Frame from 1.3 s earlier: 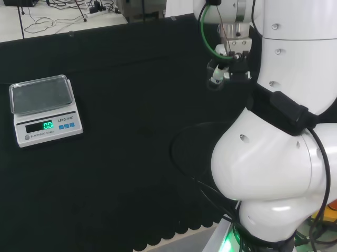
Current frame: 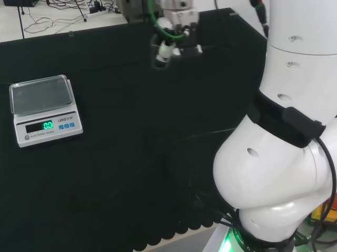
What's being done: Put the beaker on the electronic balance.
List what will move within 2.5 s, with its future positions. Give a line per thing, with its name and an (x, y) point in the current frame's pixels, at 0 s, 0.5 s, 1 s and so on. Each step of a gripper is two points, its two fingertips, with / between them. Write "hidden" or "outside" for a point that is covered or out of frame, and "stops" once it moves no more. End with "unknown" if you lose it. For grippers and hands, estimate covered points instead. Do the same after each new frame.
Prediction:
clear glass beaker: (161, 54) (112, 50) (75, 58) (58, 72) (48, 83) (48, 87)
robot gripper: (160, 64)/(160, 45) (113, 62)/(111, 42) (76, 69)/(73, 49) (60, 83)/(57, 64) (47, 93)/(49, 73) (41, 97)/(55, 76)

